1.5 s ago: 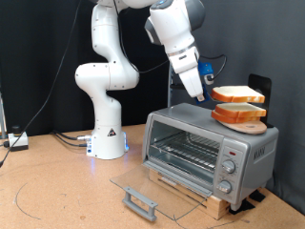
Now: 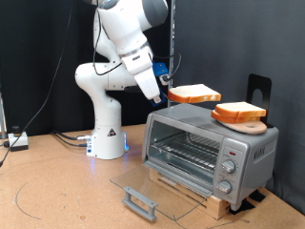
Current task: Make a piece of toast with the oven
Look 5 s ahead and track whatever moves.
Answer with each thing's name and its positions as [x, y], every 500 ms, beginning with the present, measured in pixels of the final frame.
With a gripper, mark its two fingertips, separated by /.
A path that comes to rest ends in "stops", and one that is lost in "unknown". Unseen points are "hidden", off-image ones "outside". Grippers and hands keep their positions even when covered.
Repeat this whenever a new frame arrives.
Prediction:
slice of bread: [194, 94] [172, 97] [150, 101] [150, 115] [156, 132] [162, 148] [175, 147] [183, 144] [181, 145] [179, 147] [179, 147]
black spatula with blue grip block: [160, 96] [136, 99] [113, 102] [115, 116] [124, 132] [132, 148] [150, 144] [160, 140] [146, 138] [133, 137] [122, 138]
gripper: [158, 100]/[156, 95] [134, 105]/[132, 100] [106, 109]/[106, 103] [104, 126]/[103, 120] [109, 148]/[107, 141] [131, 154]/[127, 148] [150, 150]/[144, 145] [161, 145]/[154, 142] [146, 142]/[139, 138] [127, 141]/[121, 137] [121, 141]/[115, 136]

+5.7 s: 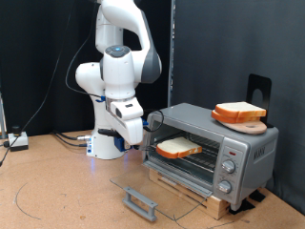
slice of bread: [179, 147] [186, 146] [191, 145] stops
black spatula with blue grip block: [128, 141] [139, 142] [142, 141] [125, 141] [126, 132] [139, 114] [150, 101] [167, 96] [177, 100] [187, 104] [189, 104]
gripper: [124, 147]/[119, 141] [137, 147]/[132, 141] [141, 147]/[136, 141] [124, 146]/[121, 140] [124, 141]/[121, 136] [139, 116]/[136, 113] [149, 105]/[145, 102] [170, 98]/[162, 95] [184, 99]/[176, 97] [192, 108]/[184, 105] [198, 104]/[184, 100]

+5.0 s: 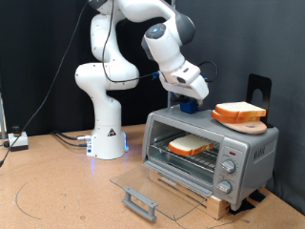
gripper: [198, 104]/[184, 100] [196, 87]/[180, 85] [187, 89]/[172, 87] [167, 92]/[155, 89] [147, 94]/[136, 90] [142, 99]/[139, 89] [129, 108]/[135, 93] [113, 123]/[126, 102] [109, 129]/[124, 108] [96, 146]/[112, 123] [97, 150]/[111, 127]

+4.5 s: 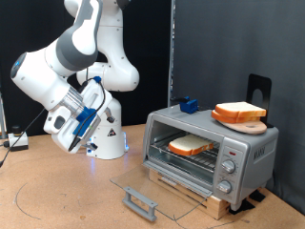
glass oven door with grey handle: [160, 192] [160, 192] [160, 192] [160, 192] [160, 192] [160, 192] [161, 185] [163, 178] [167, 167] [175, 156] [183, 150]
gripper: [96, 146]/[112, 123] [97, 150]/[111, 127] [94, 164]/[108, 140] [96, 178]/[108, 154] [93, 193]/[106, 170] [108, 194]/[118, 171] [122, 179]/[129, 155] [122, 161]/[126, 136] [131, 149]/[135, 125] [142, 135]/[144, 111] [147, 128]/[150, 105]

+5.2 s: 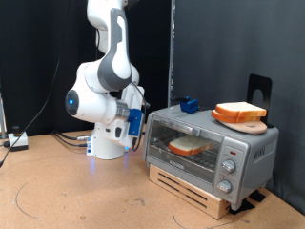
gripper: [143, 132]/[148, 109] [127, 142]/[135, 119] [138, 140]/[144, 115] [146, 150]/[154, 124] [164, 147]/[166, 119] [172, 151]/[173, 122] [179, 160]/[179, 131] [184, 185]/[187, 156] [184, 191]/[186, 162] [188, 207]/[190, 177] [195, 207]/[198, 179]

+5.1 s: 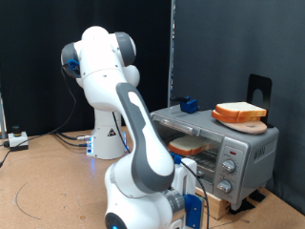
gripper: [198, 205]/[201, 178] [214, 200]/[216, 173] [221, 197]/[222, 174] [223, 192]/[223, 181] [223, 192]/[223, 181] [221, 194]/[221, 179] [218, 201]/[219, 174] [223, 200]/[223, 172] [223, 195]/[223, 177] [222, 190]/[222, 189] [221, 188]/[221, 188]

